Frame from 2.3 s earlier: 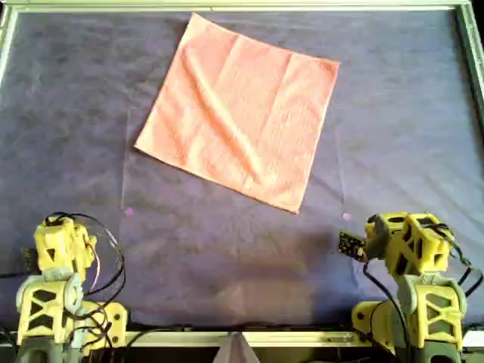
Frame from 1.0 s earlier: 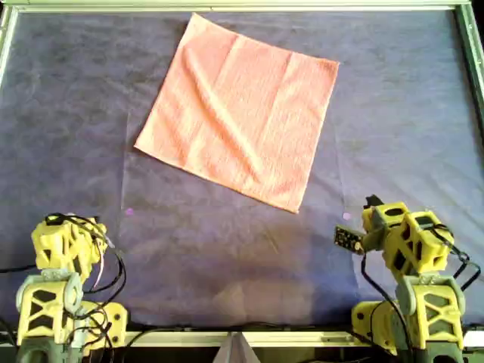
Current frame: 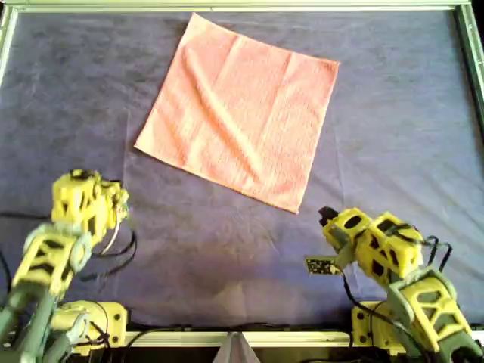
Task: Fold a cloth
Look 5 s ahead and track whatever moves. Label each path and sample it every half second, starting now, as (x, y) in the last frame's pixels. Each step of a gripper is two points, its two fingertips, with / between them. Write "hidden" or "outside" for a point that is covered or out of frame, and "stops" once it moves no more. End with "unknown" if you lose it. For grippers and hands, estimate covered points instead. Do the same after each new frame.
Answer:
pink cloth: (240, 113) (240, 113) (240, 113) (240, 113) (240, 113) (240, 113) (240, 113) (240, 113) (239, 113) (235, 117) (233, 132)
left gripper: (121, 192)/(116, 184) (137, 172)/(131, 164) (145, 157)/(138, 150) (147, 153)/(140, 146) (150, 149)/(142, 142) (151, 146)/(144, 138) (151, 145)/(145, 139) (150, 144)/(146, 139) (146, 143)/(144, 141) (143, 160)/(140, 157) (148, 188)/(146, 185)
right gripper: (320, 222)/(322, 209) (299, 209)/(305, 202) (292, 212)/(300, 202) (287, 204)/(296, 194) (282, 196)/(292, 187) (278, 190)/(288, 181) (279, 187)/(287, 179) (282, 184)/(287, 178) (286, 182)/(288, 179) (293, 185)/(295, 182) (304, 205)/(306, 202)

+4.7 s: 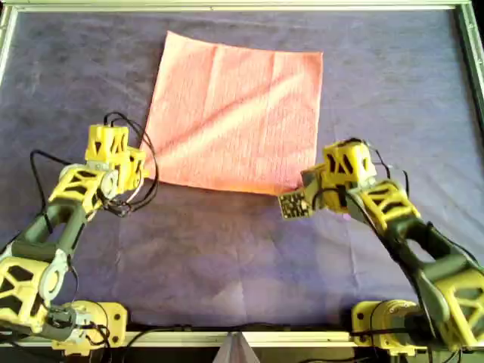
pink cloth: (234, 119) (234, 134) (235, 137) (235, 138) (235, 138) (235, 137) (236, 135) (234, 125) (234, 111) (236, 102) (235, 98)
left gripper: (141, 170)/(139, 168) (150, 191)/(147, 188) (152, 195)/(150, 193) (152, 195)/(150, 193) (152, 195)/(150, 193) (152, 195)/(150, 193) (152, 192)/(150, 190) (158, 169)/(155, 166) (171, 120)/(168, 118) (169, 92)/(167, 90) (158, 87)/(155, 84)
right gripper: (298, 188)/(300, 185) (305, 206)/(307, 202) (306, 209)/(310, 203) (306, 215)/(312, 207) (299, 203)/(306, 196) (297, 199)/(302, 193) (316, 188)/(318, 185) (313, 151)/(316, 148) (301, 105)/(304, 101) (309, 81)/(312, 77) (309, 77)/(313, 73)

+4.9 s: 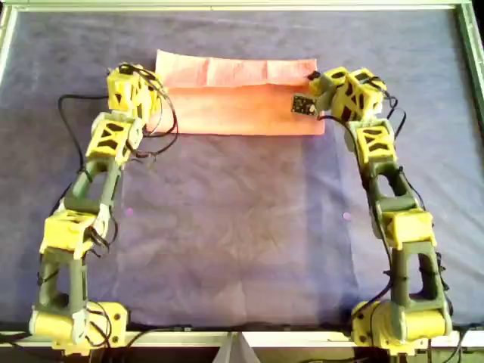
left gripper: (157, 86)/(155, 84) (160, 88)/(157, 85) (152, 82)/(149, 72) (151, 69)/(149, 56) (152, 70)/(150, 55) (153, 77)/(151, 63) (151, 64)/(146, 49) (152, 72)/(146, 58) (113, 117)/(102, 100) (47, 186)/(29, 163) (63, 196)/(50, 176)
right gripper: (309, 78)/(312, 74) (309, 73)/(314, 68) (309, 75)/(317, 60) (312, 76)/(318, 67) (311, 83)/(316, 78) (307, 94)/(313, 90) (309, 98)/(314, 93) (320, 82)/(326, 77) (345, 110)/(352, 95) (379, 166)/(389, 135) (374, 181)/(382, 155)

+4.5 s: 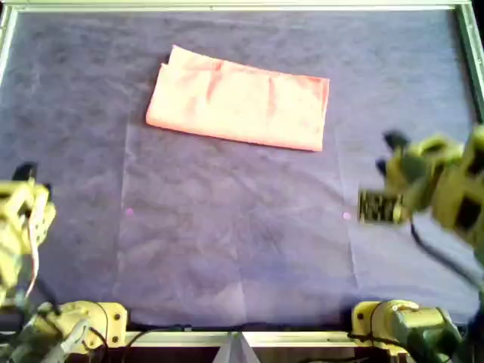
left gripper: (47, 186)/(29, 163) (63, 196)/(50, 176) (78, 205)/(71, 190) (94, 215)/(92, 203) (96, 207)/(95, 194) (127, 178)/(119, 169) (148, 148)/(139, 139) (159, 130)/(149, 121) (161, 123)/(151, 114) (160, 119)/(152, 112) (159, 116)/(152, 110)
right gripper: (379, 166)/(389, 135) (374, 181)/(382, 155) (368, 197)/(375, 174) (363, 212)/(368, 194) (358, 197)/(364, 177) (332, 167)/(330, 154) (321, 155)/(319, 143) (316, 147)/(313, 135) (314, 142)/(311, 131) (314, 139)/(311, 129) (313, 136)/(310, 128)

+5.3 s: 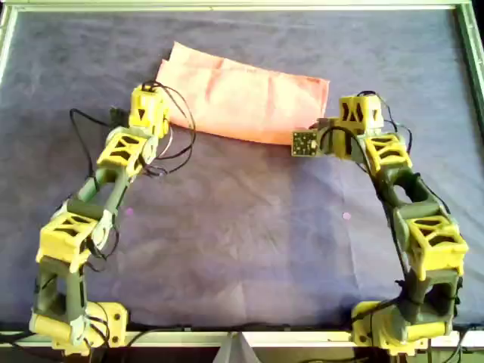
pink cloth: (238, 101) (239, 101) (239, 106) (237, 123) (235, 140) (235, 154) (235, 161) (232, 162) (224, 167) (219, 172) (219, 174)
left gripper: (158, 114)/(153, 109) (157, 113)/(154, 110) (155, 117)/(153, 115) (146, 138)/(144, 136) (142, 160)/(140, 158) (145, 181)/(142, 178) (146, 191)/(144, 188) (143, 184)/(140, 179) (136, 185)/(132, 174) (132, 205)/(128, 193) (127, 213)/(122, 202)
right gripper: (312, 135)/(310, 127) (315, 134)/(314, 129) (317, 137)/(317, 134) (320, 150)/(320, 147) (323, 162)/(323, 159) (325, 171)/(325, 168) (327, 178)/(327, 175) (325, 181)/(326, 174) (325, 184)/(326, 173) (332, 188)/(333, 175) (341, 193)/(345, 177)

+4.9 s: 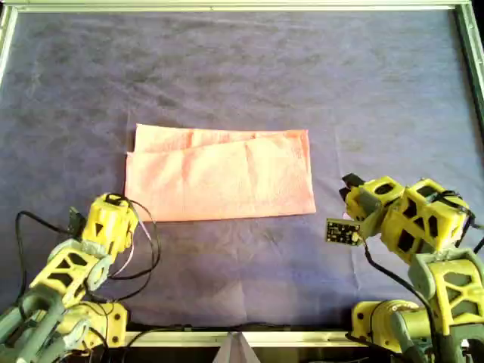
pink cloth: (219, 174) (219, 174) (219, 174) (219, 174) (219, 174) (219, 174) (219, 173) (219, 173) (238, 174) (243, 175) (225, 172)
left gripper: (132, 214)/(126, 203) (110, 211)/(105, 198) (89, 208)/(85, 193) (71, 206)/(67, 193) (80, 214)/(76, 203) (83, 222)/(80, 211) (85, 227)/(82, 216) stops
right gripper: (341, 193)/(345, 176) (340, 196)/(344, 179) (340, 199)/(344, 181) (334, 222)/(335, 207) (330, 219)/(329, 207) (311, 212)/(307, 201) (299, 204)/(295, 195) (298, 195)/(296, 188) (321, 178)/(321, 174) (326, 172)/(327, 168) (280, 155)/(281, 151)

